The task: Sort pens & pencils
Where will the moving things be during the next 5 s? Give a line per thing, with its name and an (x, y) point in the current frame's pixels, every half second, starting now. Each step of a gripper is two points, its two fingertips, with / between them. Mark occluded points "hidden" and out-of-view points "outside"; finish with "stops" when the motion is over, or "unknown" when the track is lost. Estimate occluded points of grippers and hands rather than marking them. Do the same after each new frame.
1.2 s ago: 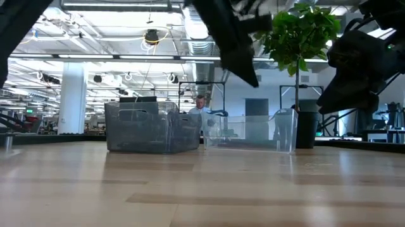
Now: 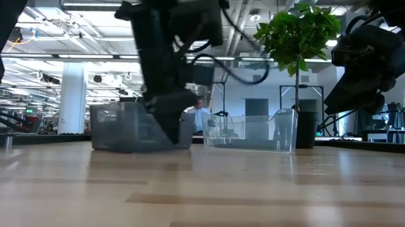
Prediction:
gray translucent plastic bin: (142, 128) (134, 129) (130, 130) stops
robot's left gripper: (173, 138)/(174, 141) (116, 107)/(116, 112) (105, 67)/(107, 71) (88, 73)/(90, 75) (98, 66)/(101, 67) (89, 70)/(92, 70) (95, 93)/(97, 94) (112, 97)/(113, 97) (111, 83)/(112, 83) (105, 65)/(107, 66) (105, 67)/(107, 67)
robot's right gripper: (325, 104)/(326, 114) (325, 105)/(326, 114) (323, 97)/(323, 107) (290, 67)/(289, 74) (280, 68)/(278, 74) (297, 59)/(295, 65) (310, 58)/(308, 65) (310, 63)/(308, 70) (310, 65)/(308, 70) (310, 58)/(307, 62) (310, 68)/(307, 71)

